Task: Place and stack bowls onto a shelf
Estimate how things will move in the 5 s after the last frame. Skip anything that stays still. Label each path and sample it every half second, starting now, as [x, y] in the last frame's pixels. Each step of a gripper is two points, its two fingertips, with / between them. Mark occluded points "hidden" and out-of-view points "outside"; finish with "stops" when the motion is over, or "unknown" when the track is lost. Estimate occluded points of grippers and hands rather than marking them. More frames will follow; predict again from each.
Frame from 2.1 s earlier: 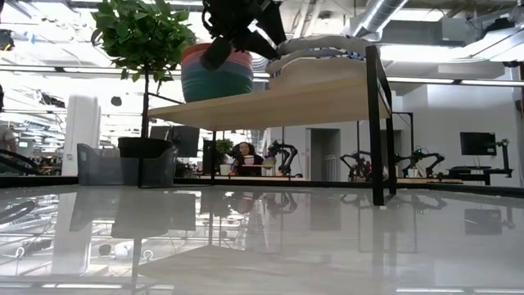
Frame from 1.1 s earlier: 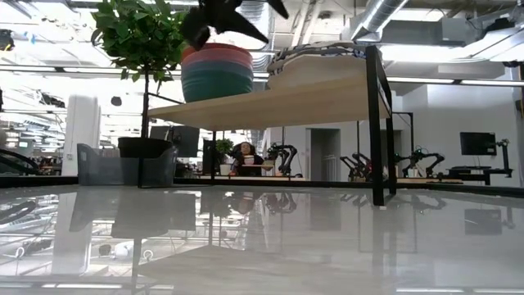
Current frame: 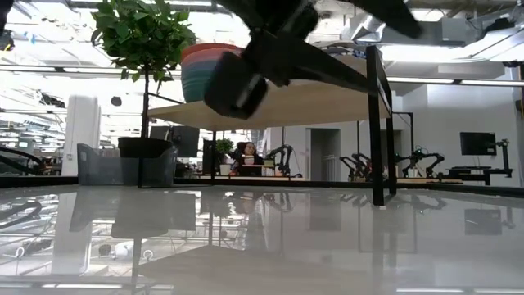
robot's left gripper: [381, 85]/[415, 35] [468, 108]/outside outside outside outside outside outside outside outside outside outside

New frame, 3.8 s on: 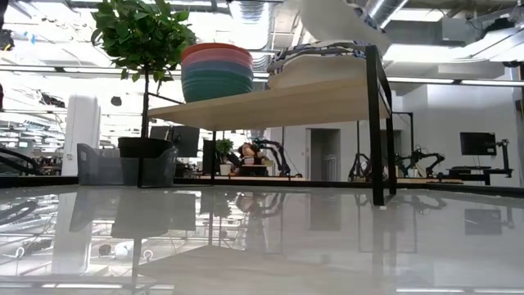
white bowl with blue patterned rim: [339, 19] hidden hidden hidden [340, 10] [333, 32] [331, 42] [330, 47] [325, 50] [321, 52] [321, 52]
robot's left gripper: outside outside outside outside outside [292, 14]/[292, 14] [284, 29]/[284, 28] [284, 42]/[291, 19] [288, 46]/[298, 13] [270, 23]/outside outside

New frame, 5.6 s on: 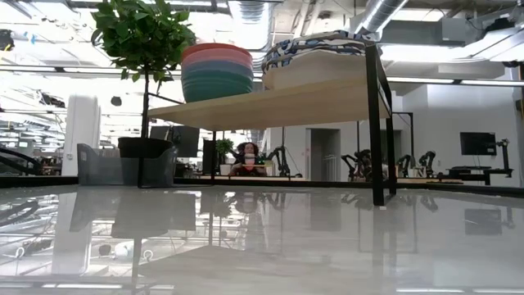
robot's left gripper: outside outside outside [108, 2]/outside [116, 41]/[89, 10] [107, 67]/[76, 38] [114, 74]/[84, 51] [121, 99]/[99, 78] [121, 83]/[100, 63] [131, 82]/[119, 70] [119, 64]/[93, 47]
robot's right gripper: outside outside outside/[449, 11] [455, 17]/[443, 38] [435, 59]/[425, 79] [431, 56]/[421, 74] [431, 59]/[421, 74] stops

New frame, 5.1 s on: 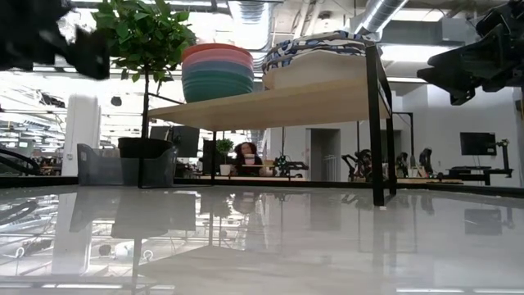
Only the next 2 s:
robot's left gripper: [109, 35]/[74, 14] [101, 26]/outside [114, 73]/[86, 48] stops

